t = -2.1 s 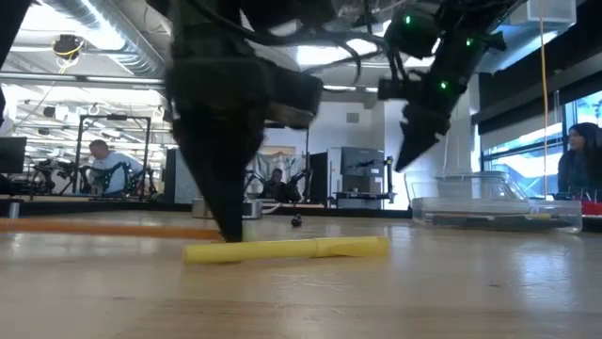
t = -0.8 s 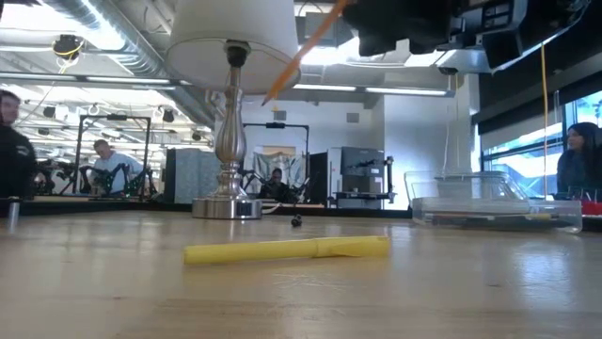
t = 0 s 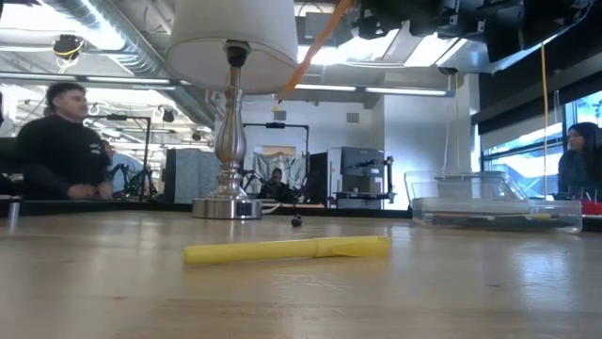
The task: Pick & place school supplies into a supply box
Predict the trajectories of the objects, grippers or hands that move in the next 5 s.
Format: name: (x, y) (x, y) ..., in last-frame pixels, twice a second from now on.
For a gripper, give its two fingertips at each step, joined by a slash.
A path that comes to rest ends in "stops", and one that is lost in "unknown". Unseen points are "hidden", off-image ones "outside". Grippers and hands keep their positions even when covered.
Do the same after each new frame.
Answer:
orange pencil: (320, 40) (319, 62) (369, 103) (429, 141) (451, 146) (483, 163) (498, 191) (498, 205) (498, 211) stops
robot's left gripper: outside outside (263, 61)/(265, 54) (261, 81)/(266, 81) (216, 149)/(221, 151) (224, 165)/(229, 168) (227, 164)/(232, 167) (227, 164)/(232, 167) (252, 156)/(259, 156) (285, 170)/(295, 169) (295, 197)/(308, 195)
robot's right gripper: outside (344, 1)/(341, 3) (357, 92)/(356, 92) (431, 142)/(430, 141) (430, 132)/(429, 132) (478, 161)/(477, 160) (492, 195)/(491, 193) (486, 205)/(483, 203) (485, 206)/(480, 200) (459, 188)/(459, 181) (458, 189)/(458, 183)

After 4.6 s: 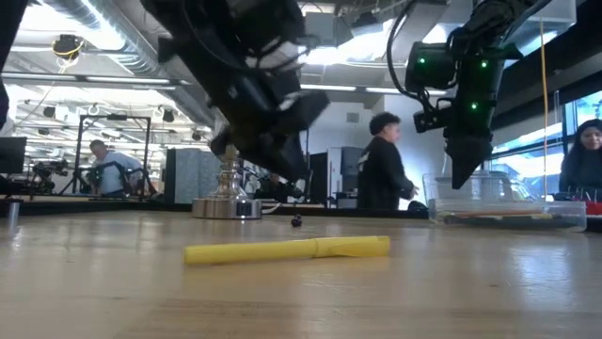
black pen: (296, 221) (296, 221) (297, 221) (299, 220) (302, 220) (303, 192) (302, 125) (301, 57) (302, 29) stops
robot's left gripper: (294, 178)/(304, 176) (293, 197)/(308, 195) (288, 200)/(313, 196) (291, 227)/(311, 225) (289, 235)/(294, 235) (295, 226)/(298, 226) (273, 154)/(275, 154) (297, 64)/(298, 62) (310, 30)/(310, 27) stops
robot's right gripper: (456, 188)/(457, 182) (458, 189)/(458, 183) (457, 188)/(457, 182) (457, 188)/(457, 182) (456, 188)/(457, 182) (420, 173)/(422, 168) (361, 133)/(358, 133) (351, 73)/(342, 81) outside/(339, 10) outside outside

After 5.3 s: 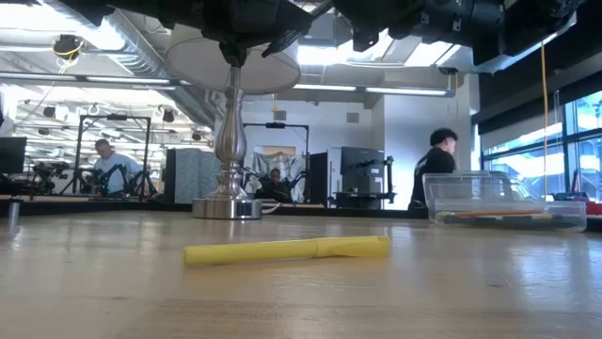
black pen: (303, 24) (309, 65) (395, 115) (481, 166) (501, 183) (500, 188) (491, 197) (483, 212) stops
robot's left gripper: (310, 28)/(311, 25) (302, 55)/(304, 48) (279, 99)/(282, 92) (279, 99)/(282, 92) (276, 113)/(278, 105) (296, 154)/(295, 142) (296, 154)/(295, 142) (277, 145)/(267, 128) (288, 117)/(288, 98) (340, 205)/(350, 204) (333, 256)/(340, 261)
robot's right gripper: outside (327, 17)/(324, 20) (405, 120)/(405, 120) (471, 165)/(470, 163) (488, 183)/(488, 180) (485, 184)/(485, 182) (477, 193)/(477, 189) stops

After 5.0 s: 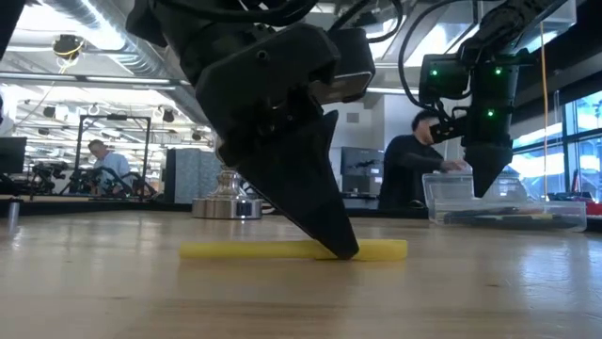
yellow highlighter: (293, 250) (274, 242) (230, 218) (270, 150) (322, 69) (339, 49) (338, 50) (351, 73) (406, 134) (436, 160) (465, 186)
robot's left gripper: (333, 256)/(340, 261) (309, 267)/(310, 270) (256, 215)/(255, 216) (300, 145)/(299, 143) (338, 50)/(338, 46) (350, 32)/(350, 29) (350, 33)/(350, 29) (339, 63)/(338, 58) (286, 139)/(286, 134) stops
robot's right gripper: (479, 197)/(479, 192) (467, 183)/(469, 179) (414, 158)/(414, 159) (384, 147)/(379, 147) (376, 88)/(371, 93) (351, 71)/(345, 78) (322, 59)/(316, 66) (322, 97)/(320, 99) (423, 151)/(423, 150) (504, 186)/(504, 185) (513, 197)/(513, 195)

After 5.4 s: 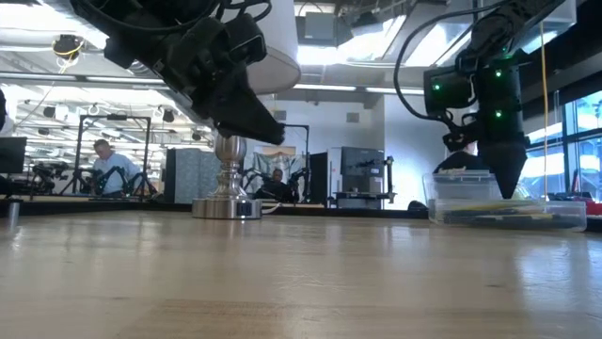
orange pencil: (498, 213) (498, 213) (498, 213) (498, 213) (498, 213) (499, 213) (493, 212) (481, 202) (412, 206) (339, 212) (326, 213)
black pen: (483, 212) (483, 212) (483, 212) (483, 212) (483, 212) (484, 212) (477, 211) (464, 201) (391, 205) (314, 212) (301, 213)
yellow highlighter: (489, 207) (489, 208) (489, 209) (489, 209) (489, 209) (491, 209) (483, 208) (468, 199) (396, 204) (318, 211) (304, 212)
clear plastic supply box: (504, 202) (504, 202) (504, 202) (504, 202) (504, 202) (506, 202) (499, 202) (487, 197) (411, 198) (331, 199) (317, 200)
robot's left gripper: (284, 141)/(283, 136) (230, 86)/(226, 78) (196, 75)/(192, 67) stops
robot's right gripper: (509, 198)/(509, 195) (422, 142)/(423, 144) (430, 136)/(432, 137) (451, 173)/(453, 173) (464, 207)/(463, 205) (471, 221)/(471, 220) (457, 216)/(457, 216) (431, 191)/(431, 191) (338, 204)/(338, 204) (249, 226)/(249, 226) (244, 227)/(247, 227)

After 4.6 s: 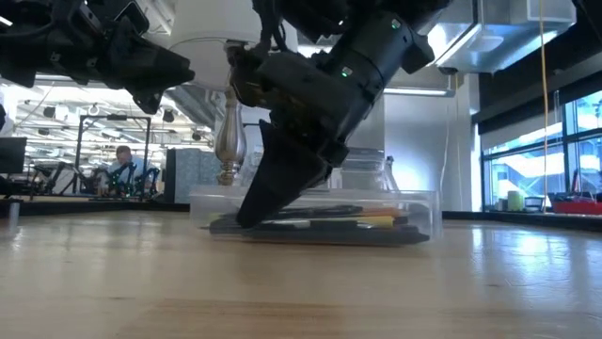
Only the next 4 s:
orange pencil: (325, 213) (326, 213) (326, 213) (325, 213) (310, 212) stops
black pen: (299, 213) (301, 213) (301, 213) (299, 213) (287, 212) stops
yellow highlighter: (303, 212) (305, 212) (305, 212) (303, 212) (290, 211) stops
clear plastic supply box: (315, 200) (317, 200) (317, 200) (316, 200) (308, 200) (308, 196) (309, 188) (311, 169) (309, 168)
robot's left gripper: (195, 74)/(190, 66) (195, 73)/(190, 64) (201, 83)/(200, 75) (204, 118)/(205, 113) (203, 162)/(203, 162) (214, 191)/(214, 191) (251, 177)/(251, 177) (265, 154)/(265, 154) (266, 152)/(266, 152)
robot's right gripper: (245, 226)/(245, 226) (244, 226)/(246, 226) (240, 223)/(242, 223) (237, 220)/(238, 220) (237, 218)/(237, 218) (233, 216)/(234, 216) (233, 216)/(234, 216) (241, 221)/(241, 221) (240, 221)/(241, 220)

